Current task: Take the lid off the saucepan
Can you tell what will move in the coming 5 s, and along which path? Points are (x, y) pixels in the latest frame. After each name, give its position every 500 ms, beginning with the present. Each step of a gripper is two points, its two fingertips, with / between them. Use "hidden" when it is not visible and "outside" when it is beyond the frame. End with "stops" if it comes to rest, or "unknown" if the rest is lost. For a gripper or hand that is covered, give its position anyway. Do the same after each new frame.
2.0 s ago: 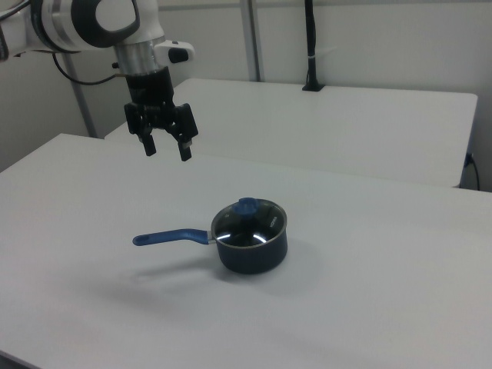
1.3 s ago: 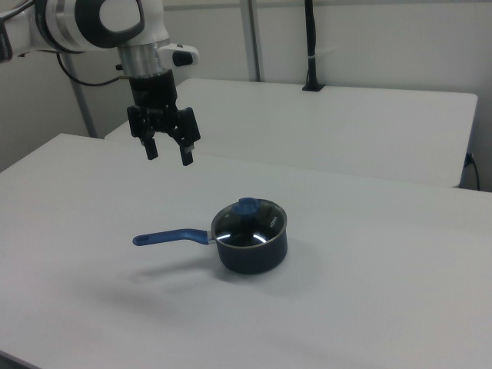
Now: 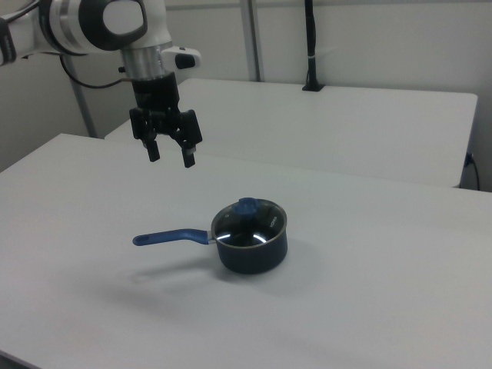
gripper: (189, 165)/(158, 160) (200, 163)/(168, 158) (248, 180)/(216, 175) (260, 193)/(228, 189) (265, 200)/(233, 196) (269, 208)/(236, 204) (269, 210)/(238, 207) (265, 211)/(240, 209) (262, 210)/(240, 208) (260, 209)/(239, 207) (259, 202)/(238, 199)

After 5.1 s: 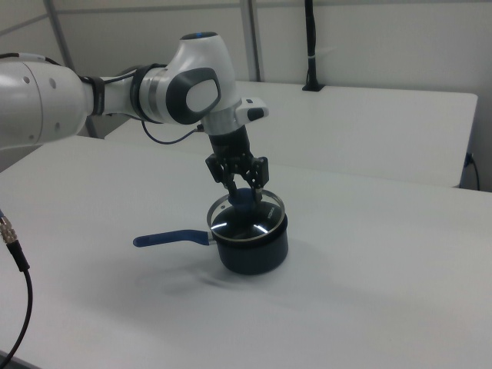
glass lid with blue knob: (246, 214) (216, 205) (188, 201) (162, 205) (136, 209) (129, 221) (124, 234) (122, 240) (123, 246) (124, 251) (125, 255)
gripper: (258, 201)/(237, 198) (233, 193)/(212, 190) (195, 181)/(175, 179) (157, 182)/(138, 181) (145, 195)/(126, 195) (139, 213)/(121, 212) (134, 223)/(116, 222) (131, 227)/(114, 226) (133, 229)/(116, 228) (134, 238)/(115, 238) (135, 243)/(116, 243)

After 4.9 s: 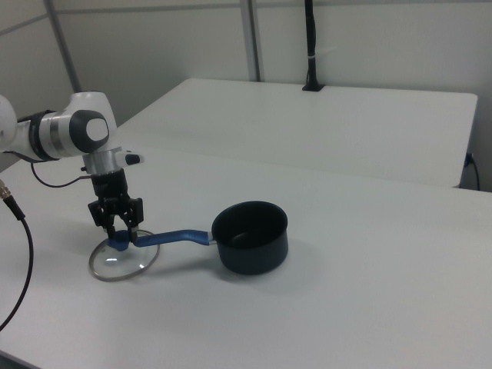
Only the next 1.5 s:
gripper: (134, 242)/(115, 242) (146, 242)/(117, 242) (149, 198)/(120, 194) (177, 179)/(143, 172)

